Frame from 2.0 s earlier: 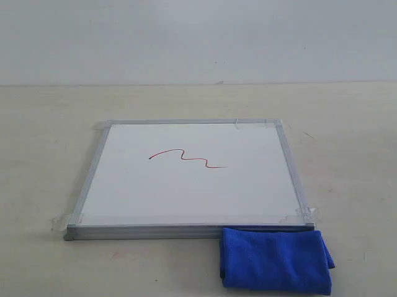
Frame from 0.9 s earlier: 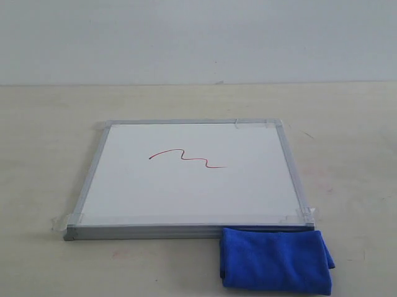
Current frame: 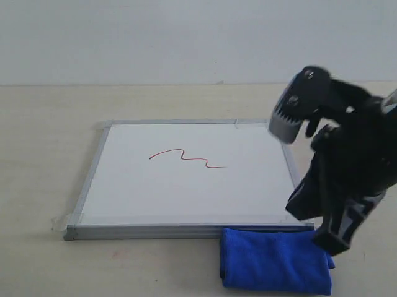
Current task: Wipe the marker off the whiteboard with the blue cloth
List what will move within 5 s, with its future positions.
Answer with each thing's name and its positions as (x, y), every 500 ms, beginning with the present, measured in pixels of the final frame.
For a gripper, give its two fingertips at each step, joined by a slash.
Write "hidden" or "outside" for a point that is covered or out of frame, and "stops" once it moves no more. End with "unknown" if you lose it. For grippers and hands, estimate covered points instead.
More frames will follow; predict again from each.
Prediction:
blue cloth: (276, 260) (276, 260) (276, 260) (276, 257) (298, 275) (228, 219) (157, 162) (161, 153) (172, 150) (150, 154) (129, 158)
robot's right gripper: (287, 209)/(287, 209) (246, 285)/(254, 235) (245, 289)/(254, 246) (249, 285)/(256, 255) (272, 289)/(274, 277) (168, 138)/(175, 130) (128, 166)/(134, 161) (131, 154)/(138, 150) (99, 161)/(105, 157) (183, 134)/(189, 132) (107, 168)/(111, 162)

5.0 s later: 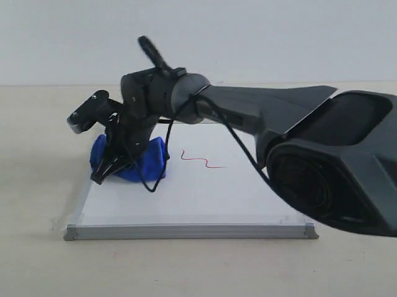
blue cloth: (129, 158) (203, 145) (198, 157) (216, 156) (228, 157) (216, 170) (288, 165) (343, 162) (329, 174) (321, 167) (320, 168)
robot's right gripper: (107, 168)/(111, 162) (180, 141)/(185, 137) (173, 164)/(177, 159) (193, 156)/(198, 151) (194, 163)/(199, 159) (196, 172)/(201, 168) (265, 160)/(271, 158) (321, 148)/(329, 149) (304, 161)/(311, 163) (299, 153)/(305, 155) (288, 151)/(322, 162)

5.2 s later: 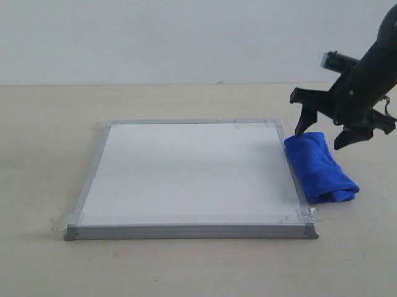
robot's right gripper: (288, 133)/(323, 144) (349, 94)/(349, 94) (371, 120)/(371, 120) outside outside outside outside outside outside stops

